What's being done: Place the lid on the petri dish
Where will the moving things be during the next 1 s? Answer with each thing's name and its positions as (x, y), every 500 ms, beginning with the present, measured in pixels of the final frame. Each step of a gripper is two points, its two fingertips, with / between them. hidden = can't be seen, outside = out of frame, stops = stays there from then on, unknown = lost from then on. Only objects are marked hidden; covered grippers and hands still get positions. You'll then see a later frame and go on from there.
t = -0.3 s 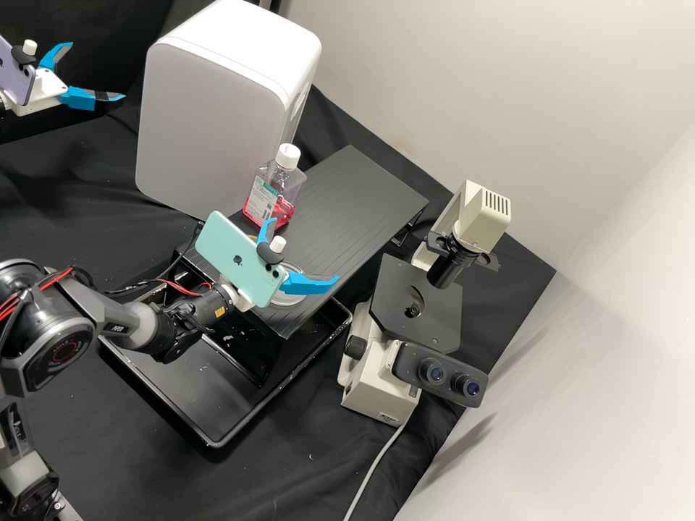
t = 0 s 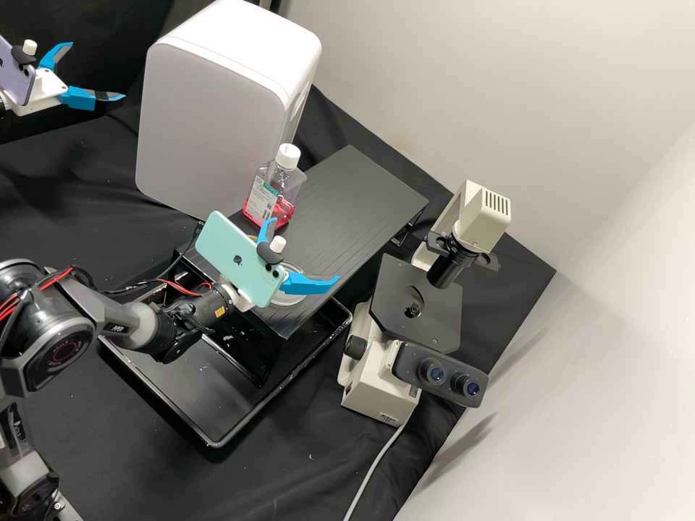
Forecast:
robot's left gripper: (116, 99)/(64, 49) (127, 104)/(78, 53) (144, 149)/(112, 93)

